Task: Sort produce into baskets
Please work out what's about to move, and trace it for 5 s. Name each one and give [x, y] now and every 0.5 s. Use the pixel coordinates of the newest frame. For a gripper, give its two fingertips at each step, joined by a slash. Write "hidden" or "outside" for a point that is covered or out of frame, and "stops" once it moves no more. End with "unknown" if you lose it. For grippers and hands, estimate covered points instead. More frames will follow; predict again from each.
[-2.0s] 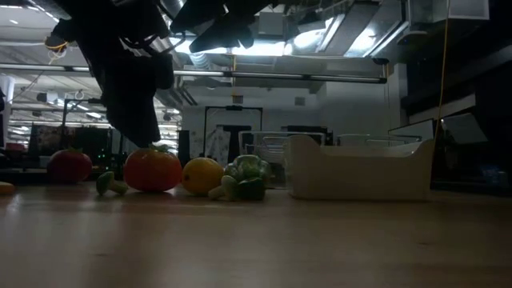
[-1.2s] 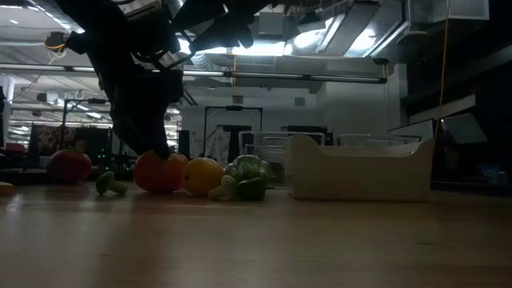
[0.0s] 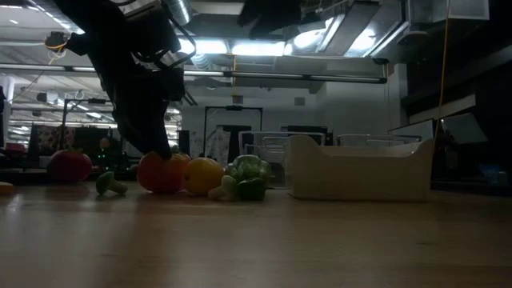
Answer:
orange-red tomato: [164, 172] [164, 172] [165, 171] [173, 154] [221, 89] [283, 73] [348, 98] [375, 145] [372, 154] [369, 157] [367, 164]
robot's left gripper: [159, 165]/[166, 159] [160, 164]/[167, 158] [160, 164]/[167, 158] [164, 152]/[171, 143] [209, 91]/[220, 66] [266, 68]/[281, 37] [338, 88]/[363, 61] [353, 143]/[383, 127] [350, 147]/[376, 141] stops
robot's right gripper: [240, 26]/[251, 40] [275, 62]/[284, 66] [313, 79]/[318, 77] [351, 89]/[350, 83] [358, 106]/[360, 105] [355, 92]/[354, 91] [368, 50]/[366, 53] [372, 42]/[370, 47] stops

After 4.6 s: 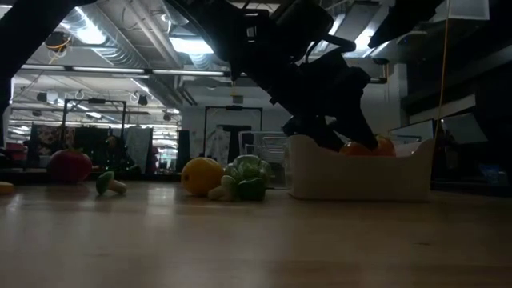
orange-red tomato: [368, 158] [367, 165] [366, 171] stops
robot's left gripper: [348, 150]/[374, 144] [348, 150]/[373, 144] [345, 153]/[375, 141] [339, 104]/[367, 79] [250, 65]/[260, 47] [137, 72]/[146, 65] [94, 99]/[106, 98] [68, 136]/[81, 139] [69, 154]/[82, 158] [72, 161]/[86, 166] [71, 161]/[86, 166]

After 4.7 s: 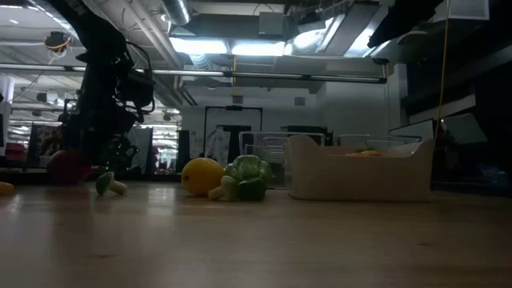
dark red tomato: [70, 166] [70, 166] [70, 166] [80, 164] [118, 154] [197, 117] [265, 59] [314, 79] [320, 102] [315, 122] [311, 142]
robot's left gripper: [72, 161]/[86, 166] [72, 161]/[85, 166] [73, 162]/[85, 166] [78, 164]/[95, 163] [114, 158]/[132, 149] [196, 124]/[212, 101] [265, 61]/[276, 29] [312, 77]/[328, 49] [311, 118]/[328, 106] [307, 134]/[323, 127] [305, 137]/[324, 127]

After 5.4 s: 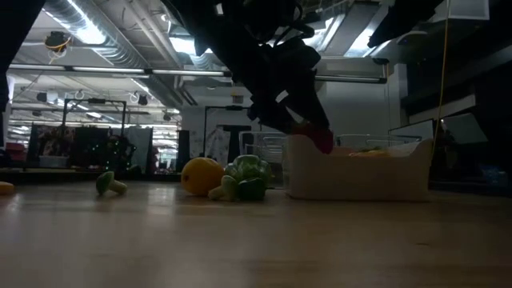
yellow lemon: [202, 176] [202, 176] [202, 176] [202, 176] [202, 176] [202, 176] [207, 155] [213, 134] [278, 76] [331, 70] [349, 98]
robot's left gripper: [303, 137]/[326, 127] [307, 127]/[330, 114] [273, 85]/[285, 65] [200, 117]/[203, 106] [194, 165]/[203, 166] [194, 179]/[206, 184] [195, 178]/[204, 181] [206, 143]/[214, 139] [278, 85]/[290, 70] [335, 59]/[349, 37] [347, 118]/[363, 107]

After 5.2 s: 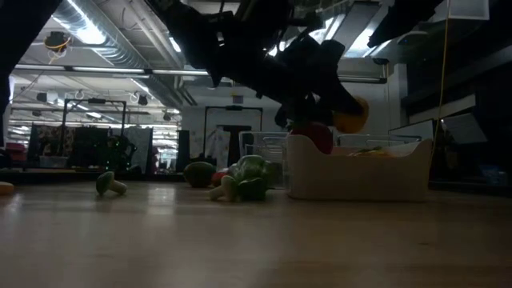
yellow lemon: [350, 114] [345, 119] [368, 151] hidden hidden hidden hidden hidden hidden hidden hidden
small broccoli floret: [224, 189] [224, 189] [224, 189] [224, 189] [224, 189] [224, 189] [224, 189] [224, 189] [226, 189] [236, 177] [251, 156]
robot's left gripper: [345, 122]/[361, 112] [341, 126]/[357, 117] [338, 128]/[358, 118] [325, 97]/[342, 84] [285, 68]/[294, 58] [228, 94]/[243, 79] [210, 106]/[205, 95] [213, 167]/[207, 168] [220, 195]/[217, 198] [222, 196]/[222, 196] [234, 169]/[233, 169]
robot's right gripper: [371, 41]/[369, 47] [371, 41]/[369, 47] [371, 41]/[369, 47] [371, 41]/[369, 47] [371, 41]/[369, 47] [371, 41]/[369, 47] [372, 38]/[368, 46] [369, 28]/[364, 40] stops

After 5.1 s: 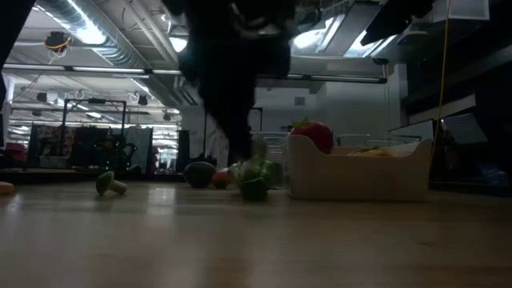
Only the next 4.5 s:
small broccoli floret: [254, 152] [304, 93] [337, 55] [346, 46] [346, 46] [346, 46] [345, 49] [345, 67] [361, 94] [363, 107]
robot's left gripper: [245, 156]/[245, 156] [311, 87]/[311, 87] [342, 58]/[343, 57] [350, 48]/[351, 47] [346, 53]/[347, 52] [346, 53]/[348, 52] [344, 55]/[348, 51] [328, 70]/[334, 65] [320, 79]/[326, 75] [324, 74]/[330, 69]
robot's right gripper: [367, 34]/[361, 45] [352, 36]/[342, 54] [347, 34]/[335, 54] [346, 37]/[334, 57] [349, 46]/[341, 58] [347, 47]/[342, 56] [344, 47]/[340, 55] [345, 73]/[344, 73] [359, 99]/[360, 97] [359, 122]/[362, 120]

